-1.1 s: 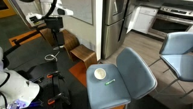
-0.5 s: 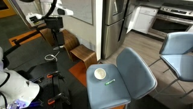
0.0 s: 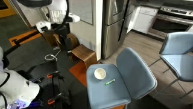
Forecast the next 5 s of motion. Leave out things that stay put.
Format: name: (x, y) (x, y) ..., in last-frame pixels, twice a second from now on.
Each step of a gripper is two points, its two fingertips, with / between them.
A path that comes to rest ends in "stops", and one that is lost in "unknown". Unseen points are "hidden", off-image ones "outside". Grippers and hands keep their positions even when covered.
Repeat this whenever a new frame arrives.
gripper: (70, 55)/(65, 50) (93, 68)/(86, 62) (103, 75)/(97, 69) (110, 80)/(104, 74) (113, 82)/(107, 76) (115, 83)/(109, 77) (113, 84)/(109, 79) (113, 82)/(111, 81) (113, 83)/(111, 81) (112, 84)/(109, 81) (113, 83)/(111, 82)

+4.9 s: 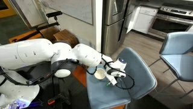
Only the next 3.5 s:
green and white marker: (111, 82) (114, 78) (111, 72) (106, 71) (103, 72) (102, 72) (102, 73) (102, 74)
gripper: (112, 83)/(110, 82) (115, 80)/(114, 79) (112, 72)/(111, 71) (106, 71)/(104, 70) (102, 71)/(100, 70) (103, 71)/(100, 69) (105, 70)/(99, 66) unknown

